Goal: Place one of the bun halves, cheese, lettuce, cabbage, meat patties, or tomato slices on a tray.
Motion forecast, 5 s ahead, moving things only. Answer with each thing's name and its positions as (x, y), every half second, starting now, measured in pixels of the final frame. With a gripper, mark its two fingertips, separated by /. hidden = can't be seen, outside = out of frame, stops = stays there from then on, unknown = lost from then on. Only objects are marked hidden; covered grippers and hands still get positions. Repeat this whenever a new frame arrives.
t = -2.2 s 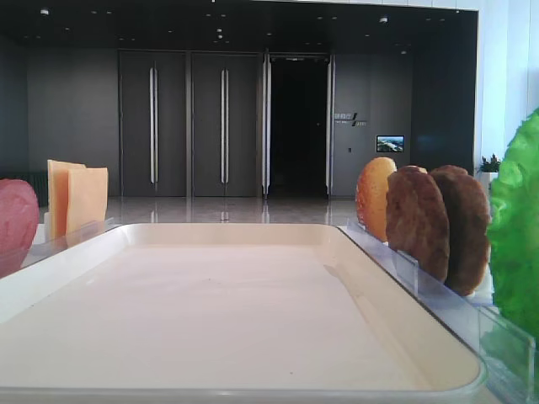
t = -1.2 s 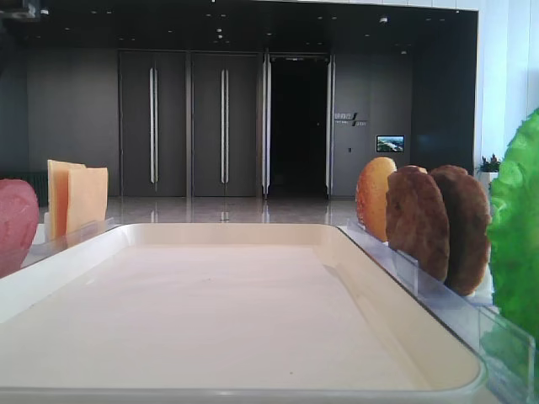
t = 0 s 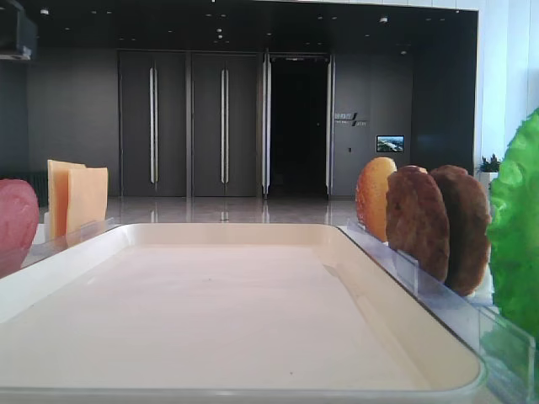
flat toasted bun half: hidden hidden hidden hidden hidden (55, 115) (156, 123) (215, 154) (207, 212) (211, 232) (214, 252)
black gripper: outside outside outside outside outside (74, 61)/(24, 84) (139, 69)/(98, 98) (193, 105)/(161, 140) (186, 169)/(157, 204) (189, 193)/(161, 226) (193, 216)/(164, 248)

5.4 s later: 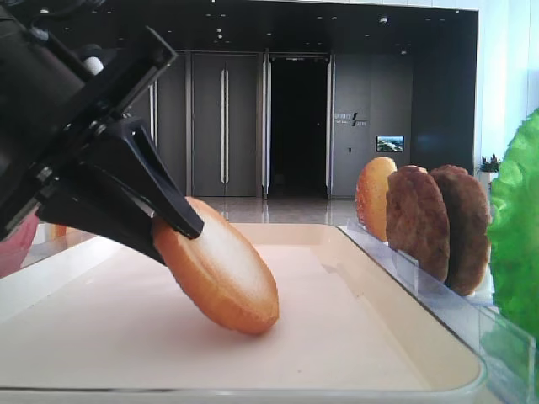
flat toasted bun half: (216, 266) (217, 266) (216, 265) (214, 267) (209, 271) (198, 284) (192, 296) (186, 318) stops
black gripper: (195, 233)/(167, 263) (196, 233)/(168, 263) (196, 234)/(167, 264) (197, 233)/(162, 268) (202, 228)/(155, 275) (201, 232)/(128, 302) (207, 231)/(109, 320) (193, 249)/(85, 340) (196, 240)/(88, 334) (183, 170)/(92, 240) (87, 127)/(43, 191)

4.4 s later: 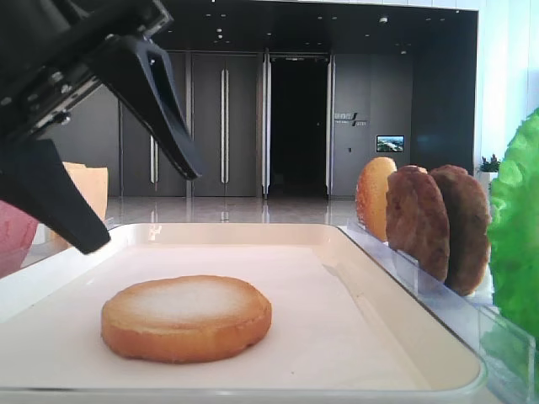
black gripper: (195, 175)/(98, 246) (99, 133)/(49, 197) (3, 90)/(0, 147) outside outside outside outside outside outside outside outside

